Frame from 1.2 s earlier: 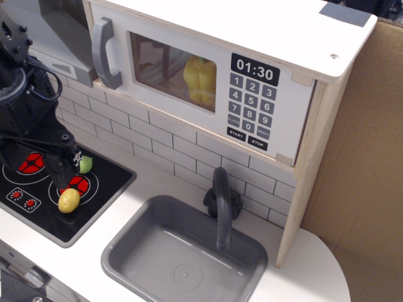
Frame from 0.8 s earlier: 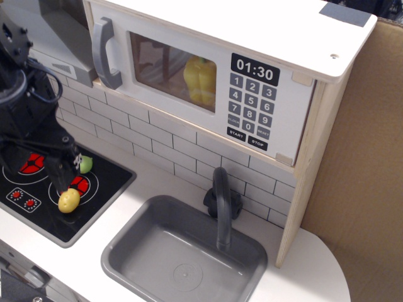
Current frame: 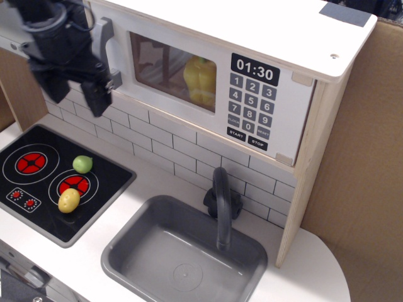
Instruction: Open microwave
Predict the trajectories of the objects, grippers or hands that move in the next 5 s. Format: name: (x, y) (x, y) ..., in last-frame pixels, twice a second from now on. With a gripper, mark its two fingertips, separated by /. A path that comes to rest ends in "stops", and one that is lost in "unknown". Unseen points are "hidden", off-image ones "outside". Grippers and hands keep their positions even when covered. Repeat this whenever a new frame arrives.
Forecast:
white toy microwave door: (197, 84) (197, 84) (197, 84) (197, 84) (189, 93) (178, 107) (173, 113) (173, 114) (173, 114) (170, 121) (163, 148)
black robot gripper: (57, 103)/(98, 116) (68, 82)/(107, 95) (78, 71)/(108, 81) (85, 71)/(101, 76) (66, 95)/(79, 100) (39, 118)/(54, 124) (44, 66)/(82, 62) (52, 44)/(101, 37) (55, 67)/(107, 64) (60, 117)/(121, 118) (67, 139)/(125, 139)

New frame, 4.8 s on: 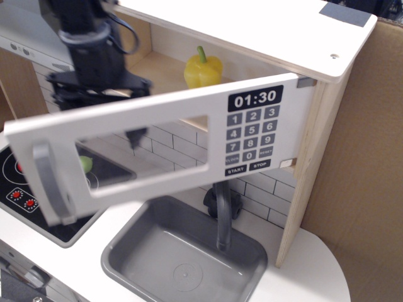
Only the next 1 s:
white toy microwave door: (162, 144) (165, 154) (167, 165)
black robot gripper: (74, 148)/(135, 149) (55, 124)/(111, 124) (37, 100)/(88, 99)

